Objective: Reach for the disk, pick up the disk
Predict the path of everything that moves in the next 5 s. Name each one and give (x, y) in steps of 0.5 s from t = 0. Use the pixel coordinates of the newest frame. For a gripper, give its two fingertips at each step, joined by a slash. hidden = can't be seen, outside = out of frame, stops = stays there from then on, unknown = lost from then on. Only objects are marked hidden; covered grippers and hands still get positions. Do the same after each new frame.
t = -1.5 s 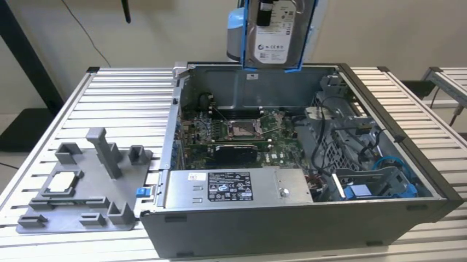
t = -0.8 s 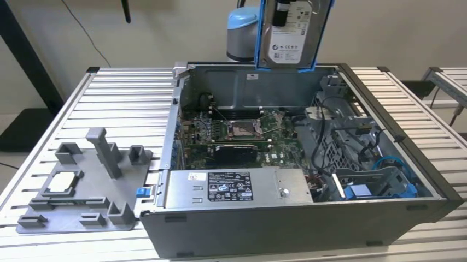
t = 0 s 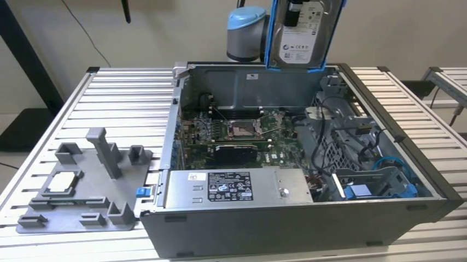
hard disk in blue caddy: (302, 28) (313, 28) (325, 28) (335, 28) (343, 28) (351, 29) (360, 29) (362, 30) (364, 30) (366, 30) (370, 32)
gripper: (311, 29)/(311, 29) (321, 29)/(321, 29) (331, 29)/(331, 29) (342, 29)/(342, 29) (351, 29)/(351, 29) (359, 29)/(359, 29) (366, 29)/(366, 29) (373, 29)/(373, 29) (377, 29)/(377, 29) (374, 29)/(374, 29) (375, 32)/(375, 32)

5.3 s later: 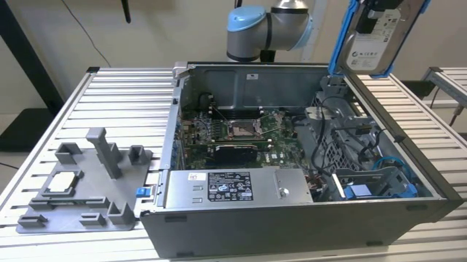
hard disk in blue caddy: (373, 35) (379, 40) (382, 42) (382, 43) (385, 45) (388, 47) (393, 51) (397, 56) (402, 60) (408, 65) (413, 71)
gripper: (379, 36)/(379, 36) (386, 43)/(386, 43) (389, 45)/(389, 45) (389, 45)/(389, 45) (390, 47)/(390, 47) (394, 50)/(394, 50) (399, 54)/(399, 54) (404, 59)/(404, 59) (409, 64)/(409, 64) (414, 69)/(414, 69) (421, 76)/(421, 76)

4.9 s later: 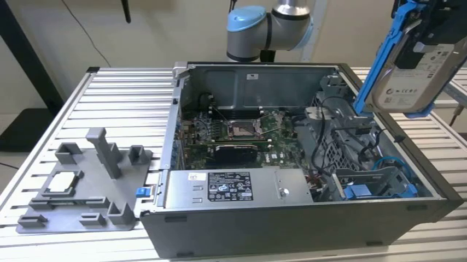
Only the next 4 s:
hard disk in blue caddy: (412, 70) (416, 77) (419, 83) (422, 93) (428, 103) (432, 112) (435, 119) (437, 124) (438, 125)
gripper: (420, 75)/(420, 75) (425, 83)/(425, 83) (425, 90)/(425, 90) (431, 100)/(431, 100) (436, 110)/(436, 110) (441, 118)/(441, 118) (444, 126)/(444, 126) (446, 130)/(446, 130) (446, 131)/(446, 131)

